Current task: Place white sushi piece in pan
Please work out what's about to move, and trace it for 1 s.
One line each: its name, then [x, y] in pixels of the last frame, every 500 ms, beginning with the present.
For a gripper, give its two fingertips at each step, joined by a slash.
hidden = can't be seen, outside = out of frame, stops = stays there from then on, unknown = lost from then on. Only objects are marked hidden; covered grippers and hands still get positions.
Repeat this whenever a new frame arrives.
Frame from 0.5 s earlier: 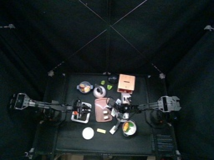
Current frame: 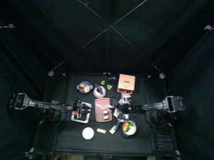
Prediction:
white sushi piece: [110, 107] [121, 116] [121, 117]
robot's right gripper: [109, 110]/[111, 107] [120, 116]/[122, 112] [121, 118]/[122, 113]

